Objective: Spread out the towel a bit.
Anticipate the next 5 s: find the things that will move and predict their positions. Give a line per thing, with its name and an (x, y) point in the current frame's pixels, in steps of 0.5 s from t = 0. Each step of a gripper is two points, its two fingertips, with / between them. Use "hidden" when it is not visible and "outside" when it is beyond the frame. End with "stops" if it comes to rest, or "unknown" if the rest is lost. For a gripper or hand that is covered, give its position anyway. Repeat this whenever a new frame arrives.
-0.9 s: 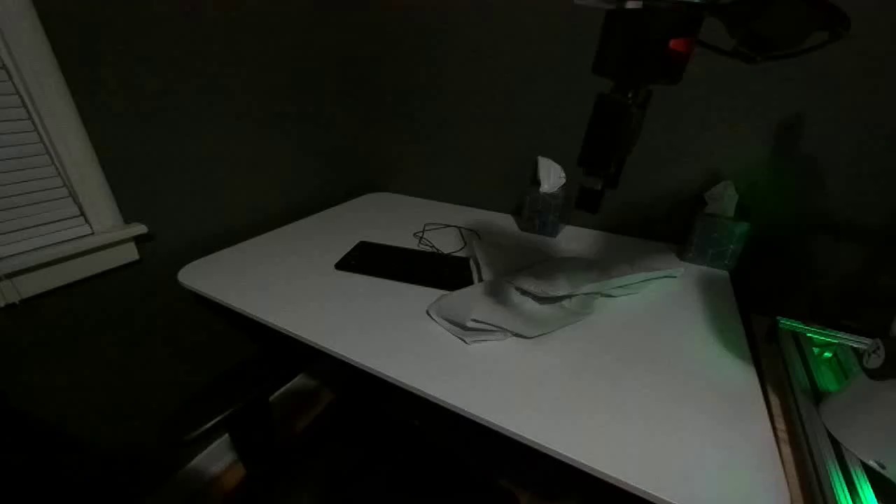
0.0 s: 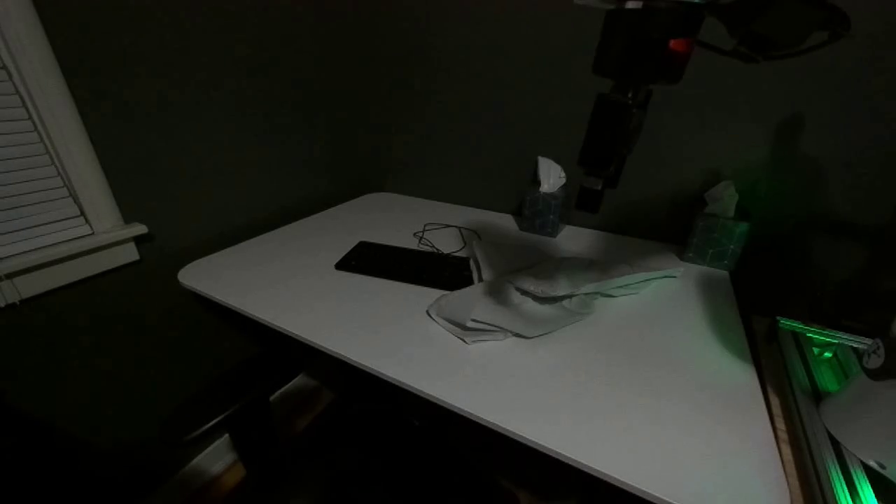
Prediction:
white towel: (542, 286) (542, 286) (542, 286) (542, 286) (542, 286) (543, 286) (543, 285) (549, 277) (565, 263) (577, 253) (579, 260)
gripper: (605, 187)/(586, 210) (604, 186)/(586, 209) (568, 195)/(545, 225) (544, 236)/(516, 269) (541, 259)/(512, 291) (552, 275)/(540, 291) (544, 281)/(543, 282) (568, 221)/(567, 222) (608, 110)/(607, 110) (622, 84)/(621, 85) (638, 110)/(637, 111)

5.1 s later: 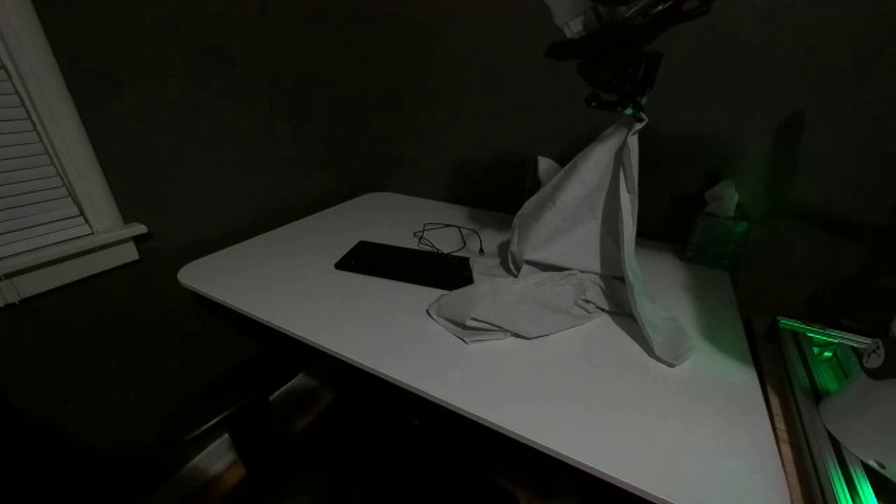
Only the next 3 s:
white towel: (580, 260) (575, 274) (570, 281) (565, 284) stops
gripper: (642, 116)/(641, 117) (642, 165)/(642, 165) (635, 199)/(634, 199) (631, 201)/(618, 206) (631, 161)/(601, 185) (624, 141)/(594, 171) (620, 140)/(595, 169)

